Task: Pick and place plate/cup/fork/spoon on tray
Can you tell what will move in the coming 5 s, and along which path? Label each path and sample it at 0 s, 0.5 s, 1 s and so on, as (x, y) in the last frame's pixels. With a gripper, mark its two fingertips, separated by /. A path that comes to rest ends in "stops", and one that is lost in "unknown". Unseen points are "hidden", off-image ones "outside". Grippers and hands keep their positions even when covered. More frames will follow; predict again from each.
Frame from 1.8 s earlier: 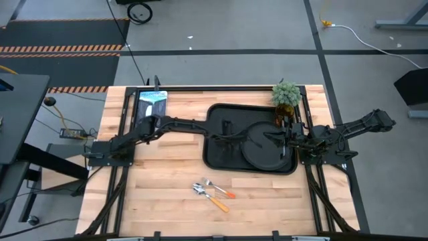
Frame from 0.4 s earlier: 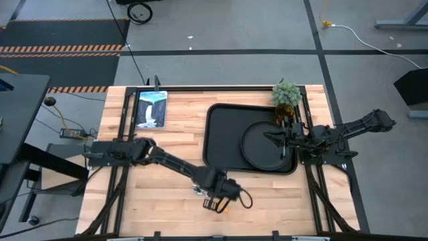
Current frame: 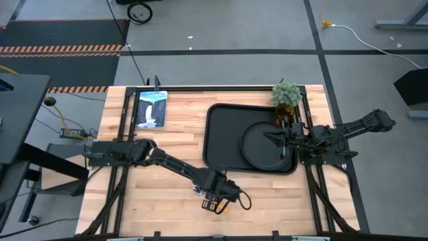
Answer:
left gripper: (223, 183)/(217, 194) (221, 184)/(216, 194) (221, 185)/(217, 192) (219, 187)/(218, 190) (225, 169)/(223, 171) (234, 149)/(232, 149) (235, 143)/(232, 143) (228, 144)/(224, 144) (230, 143)/(222, 143) (227, 156)/(218, 158) (221, 173)/(213, 179)

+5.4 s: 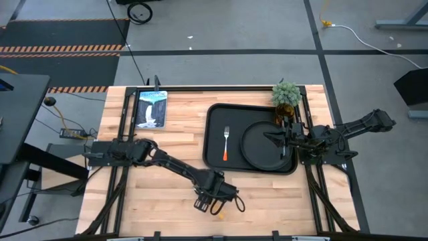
spoon with light orange handle: (211, 197) hidden hidden hidden hidden (216, 145) stops
left gripper: (217, 187)/(209, 197) (215, 191)/(208, 199) (213, 194)/(208, 202) (215, 178)/(211, 183) (217, 162)/(214, 165) (218, 146)/(215, 147) (220, 145)/(217, 145) (222, 144)/(217, 144) (222, 144)/(213, 145) (212, 148)/(204, 150) (199, 149)/(193, 151)

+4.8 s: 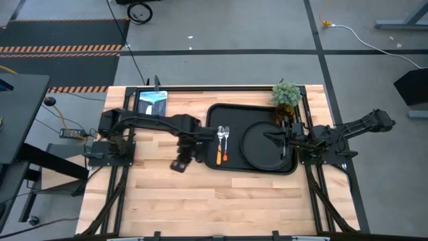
left gripper: (207, 150)/(199, 153) (188, 147)/(185, 149) (171, 123)/(171, 125) (165, 127)/(165, 128) (165, 131)/(165, 132) (165, 136)/(165, 137) stops

